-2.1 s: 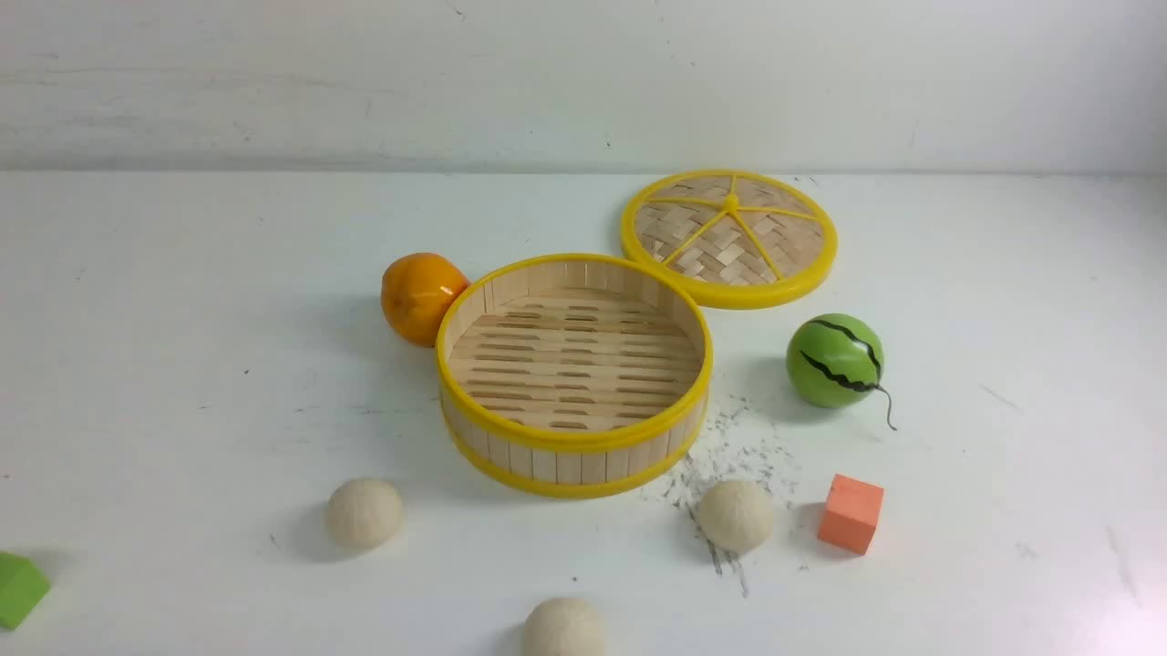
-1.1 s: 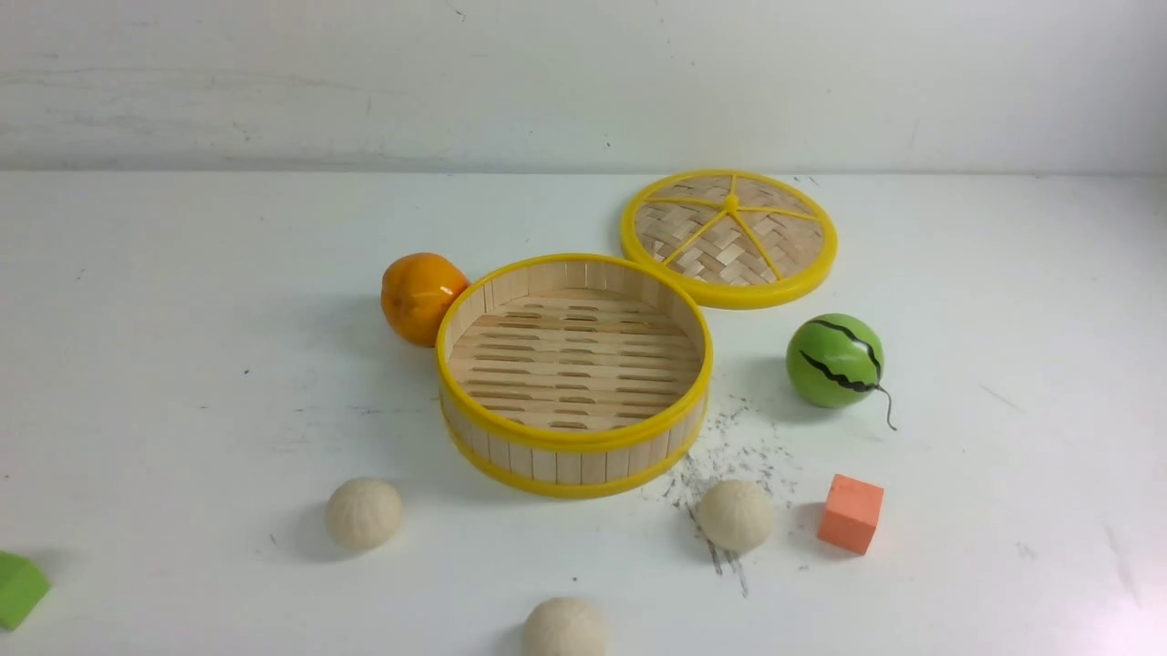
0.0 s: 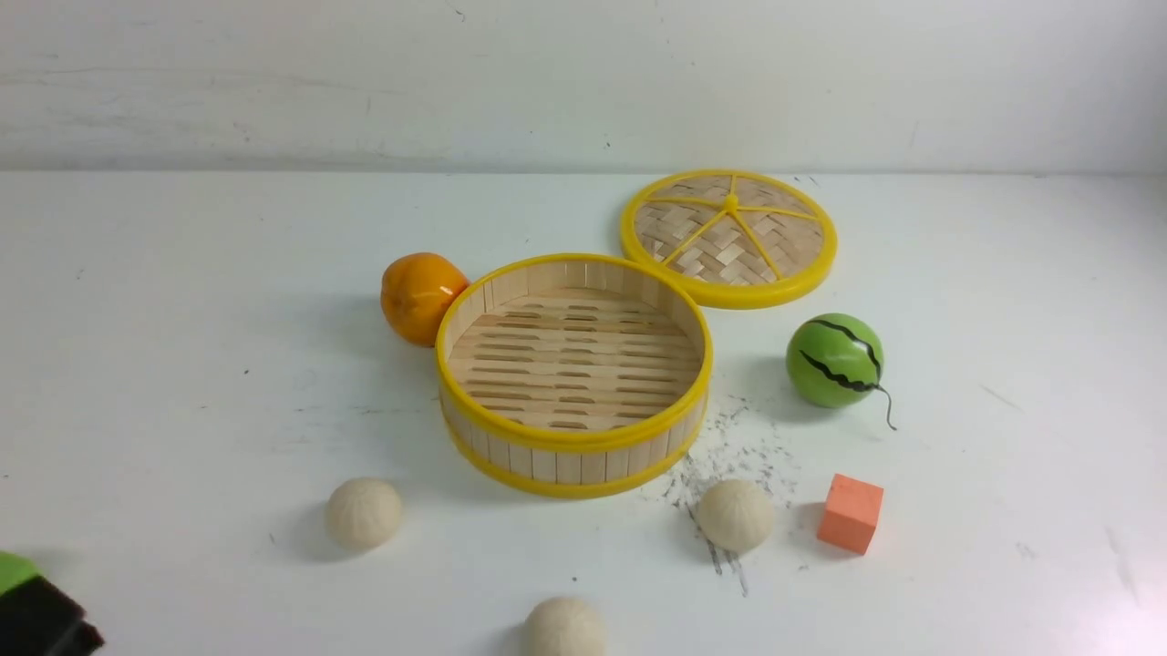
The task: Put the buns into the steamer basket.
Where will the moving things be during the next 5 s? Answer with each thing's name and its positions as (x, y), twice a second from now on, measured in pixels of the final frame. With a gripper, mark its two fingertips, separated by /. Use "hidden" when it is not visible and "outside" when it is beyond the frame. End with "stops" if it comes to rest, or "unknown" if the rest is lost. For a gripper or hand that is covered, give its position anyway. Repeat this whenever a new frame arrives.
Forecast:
white bun: (365, 514) (365, 514) (365, 514) (363, 517) (404, 402) (446, 332) (470, 345) (494, 358) hidden hidden hidden
white bun: (563, 632) (563, 632) (563, 632) (563, 632) (563, 632) (563, 632) (563, 632) (563, 632) (563, 632) (563, 632) (566, 516)
robot's left gripper: (45, 609)/(31, 578) outside (287, 504)/(322, 509) (353, 468)/(429, 476) (391, 434)/(393, 434) (534, 314)/(541, 315) (489, 332)/(570, 342) (557, 208)/(640, 219) (556, 462)/(640, 495) (557, 587)/(634, 616) (568, 620)/(620, 640)

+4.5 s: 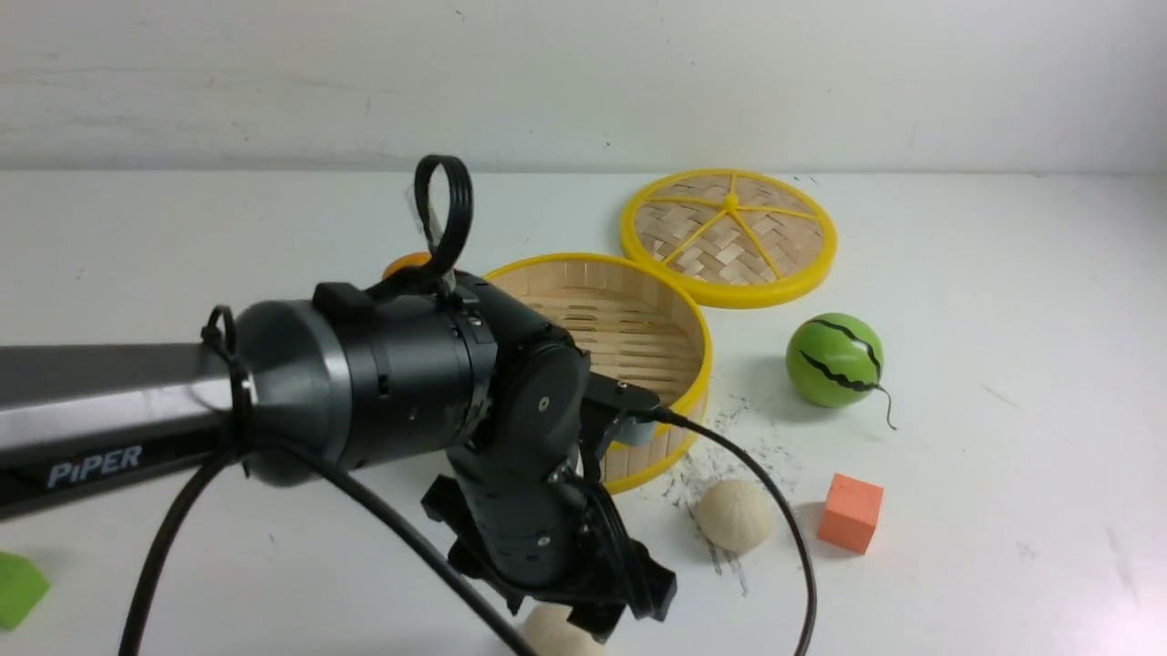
white bun: (563, 632) (566, 516) (570, 400) (562, 379) stops
robot's left gripper: (557, 587)/(634, 616) (568, 620)/(620, 640) (621, 365)/(624, 366) (565, 358)/(614, 369) (531, 236)/(617, 249) (359, 95)/(404, 97) (147, 413)/(147, 413) (47, 587)/(47, 587) (45, 644)/(45, 644) (36, 634)/(36, 634) (36, 633)/(36, 633)
robot's right gripper: outside outside outside outside outside outside outside outside outside outside (947, 500)/(948, 499)

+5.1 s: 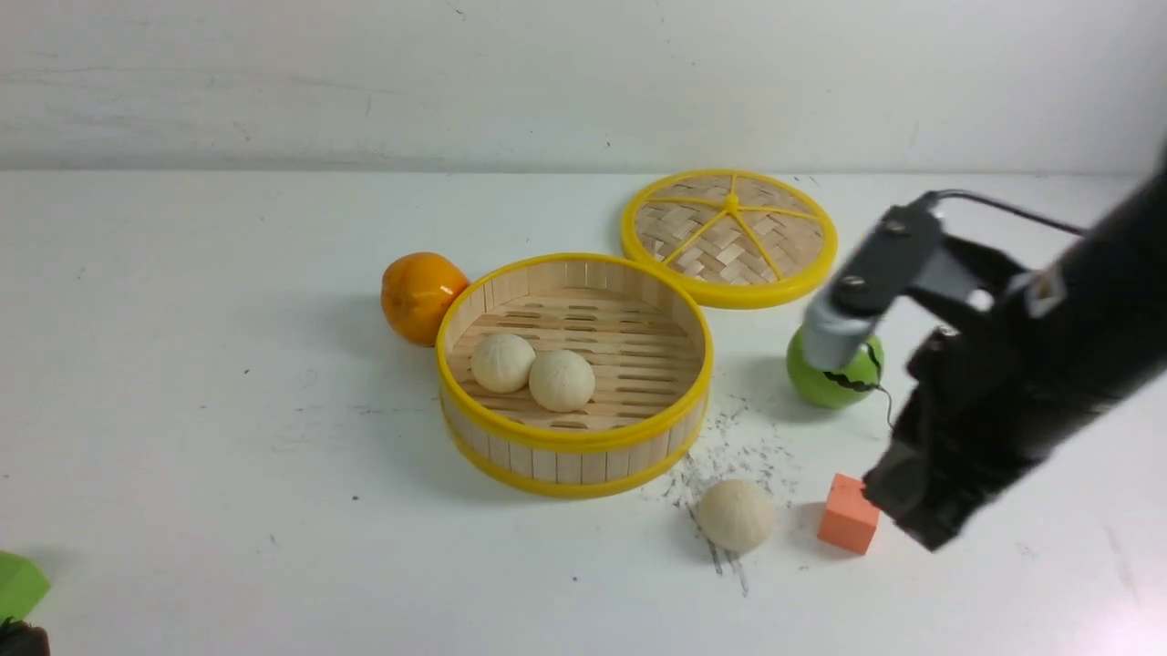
white bun: (735, 514) (735, 514) (738, 509) (661, 332) (648, 364) stops
robot's right gripper: (873, 498)/(874, 496) (708, 498)/(756, 459) (722, 512)/(734, 503) (650, 290)/(654, 288) (620, 378)/(666, 356) (694, 256)/(739, 235) (938, 344)/(938, 344) (1110, 436)/(1111, 435) outside outside outside

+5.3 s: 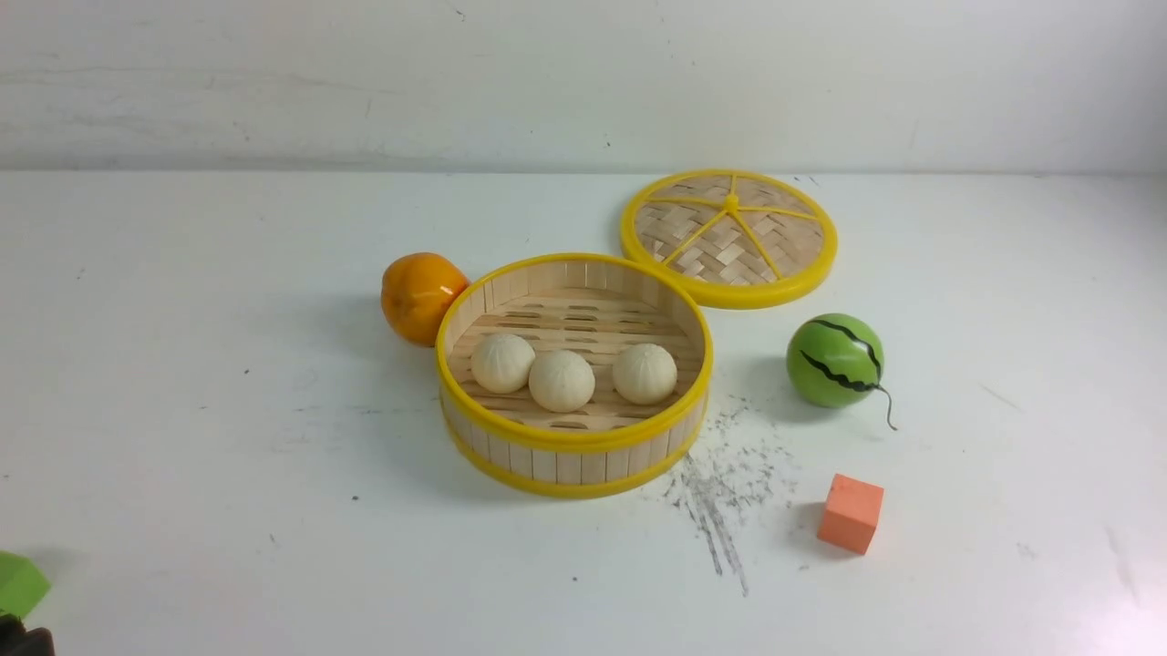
robot's left gripper: (23, 625)/(46, 636) (22, 625)/(47, 637) (87, 619)/(100, 626) (2, 567)/(2, 567) outside outside stops

